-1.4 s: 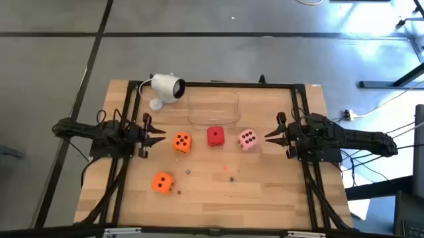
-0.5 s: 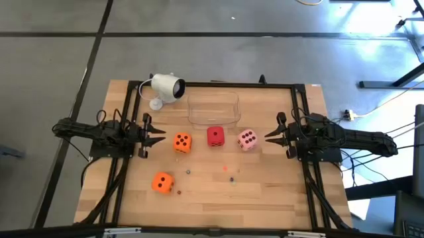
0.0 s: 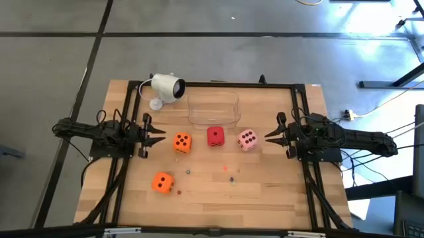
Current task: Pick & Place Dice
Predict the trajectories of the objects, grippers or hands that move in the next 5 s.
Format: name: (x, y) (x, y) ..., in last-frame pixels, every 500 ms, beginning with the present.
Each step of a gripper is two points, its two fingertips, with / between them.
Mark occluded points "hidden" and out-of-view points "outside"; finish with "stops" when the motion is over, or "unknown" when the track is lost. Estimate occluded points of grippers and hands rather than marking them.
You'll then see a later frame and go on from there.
robot's left gripper: (166, 133)/(165, 138) (166, 133)/(165, 138) (166, 133)/(165, 138) (166, 133)/(165, 138) (166, 133)/(165, 138) (165, 131)/(165, 136) (162, 122)/(162, 126) (162, 123)/(162, 128) (164, 125)/(164, 129) (169, 125)/(169, 129) (171, 123)/(172, 126)
robot's right gripper: (265, 140)/(264, 137) (265, 140)/(264, 137) (265, 140)/(264, 137) (265, 140)/(264, 137) (265, 140)/(264, 137) (265, 138)/(264, 135) (265, 138)/(264, 135) (265, 137)/(264, 134) (269, 132)/(268, 128) (264, 126)/(264, 123) (255, 130)/(256, 125)

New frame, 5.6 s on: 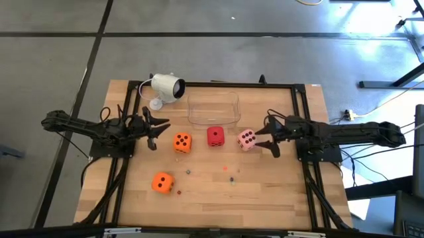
pink foam die: (247, 139) (246, 139) (246, 140) (246, 141) (246, 141) (246, 141) (246, 141) (243, 141) (236, 132) (228, 120) (225, 113)
robot's left gripper: (170, 121)/(171, 124) (170, 120)/(171, 124) (170, 120)/(171, 124) (170, 121)/(171, 124) (171, 124)/(172, 128) stops
robot's right gripper: (255, 144)/(255, 134) (255, 142)/(257, 133) (253, 143)/(255, 134) (252, 136)/(256, 130) (249, 134)/(255, 130) (248, 139)/(255, 135) (249, 140)/(257, 137) (244, 141)/(250, 139) (243, 146)/(245, 144) (235, 134)/(236, 132) (225, 109)/(227, 104)

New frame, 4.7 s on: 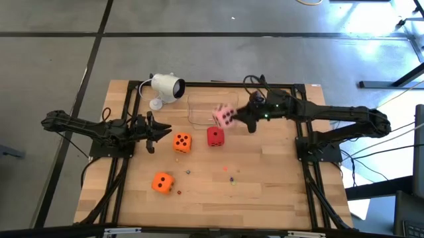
pink foam die: (225, 116) (225, 112) (225, 108) (225, 104) (226, 105) (225, 106) (216, 109) (208, 111) stops
robot's left gripper: (172, 127)/(172, 130) (172, 127)/(172, 131) (172, 127)/(172, 131) (172, 127)/(172, 131) (172, 127)/(172, 131) (172, 127)/(172, 131) (172, 127)/(172, 131) (172, 127)/(172, 131) (172, 127)/(172, 131) (176, 121)/(177, 125) (190, 125)/(191, 128)
robot's right gripper: (231, 115)/(232, 111) (224, 108)/(227, 104) (228, 106)/(232, 101) (228, 107)/(232, 101) (228, 108)/(232, 102) (228, 108)/(232, 102) (224, 108)/(228, 102) (214, 115)/(217, 108) (213, 132)/(214, 125) (219, 138)/(220, 130) (227, 139)/(229, 131)

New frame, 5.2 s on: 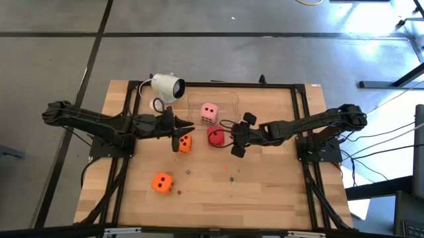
robot's left gripper: (193, 123)/(194, 126) (196, 122)/(197, 125) (201, 134)/(202, 135) (202, 132)/(203, 133) (203, 133)/(203, 133) (204, 135)/(204, 135) (204, 137)/(204, 137) (213, 132)/(213, 132) (220, 136)/(220, 136) (221, 141)/(221, 141) (213, 137)/(213, 137)
robot's right gripper: (230, 136)/(233, 129) (234, 130)/(237, 123) (239, 121)/(243, 115) (241, 119)/(243, 113) (237, 121)/(241, 116) (228, 124)/(232, 122) (226, 129)/(230, 128) (226, 130)/(229, 128) (225, 129)/(229, 127) (228, 132)/(232, 129) (230, 133)/(234, 130)

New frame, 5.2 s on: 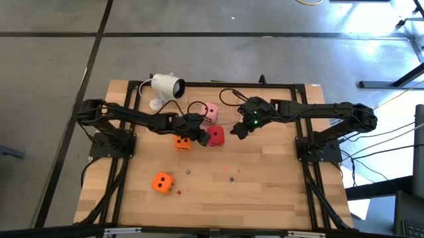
robot's right gripper: (230, 133)/(234, 130) (230, 132)/(234, 129) (230, 134)/(234, 131) (229, 136)/(234, 133) (229, 138)/(237, 137) (221, 141)/(230, 140) (223, 130)/(231, 129) (220, 128)/(228, 127) (214, 135)/(222, 134) (215, 140)/(223, 137) (216, 142)/(221, 140)

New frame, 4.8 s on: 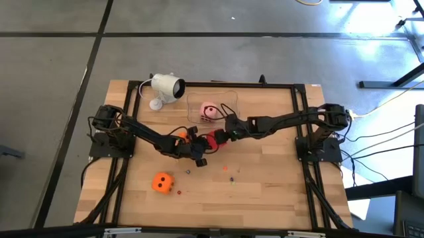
red foam die: (217, 139) (218, 141) (221, 134) (225, 114) (226, 106) (225, 107) stops
robot's left gripper: (210, 140)/(210, 140) (210, 145)/(210, 145) (207, 143)/(208, 143) (196, 132)/(198, 138) (194, 132)/(196, 137) (192, 132)/(194, 137) (193, 136)/(195, 140) (193, 127)/(195, 131) (183, 121)/(188, 121) (173, 124)/(178, 123) (169, 130)/(174, 130)
robot's right gripper: (215, 141)/(222, 139) (217, 144)/(222, 142) (225, 133)/(229, 131) (231, 113)/(237, 110) (226, 109)/(232, 107) (226, 108)/(234, 105) (224, 107)/(233, 103) (222, 106)/(231, 99) (225, 108)/(233, 100) (232, 105)/(241, 98) (236, 103)/(244, 97)

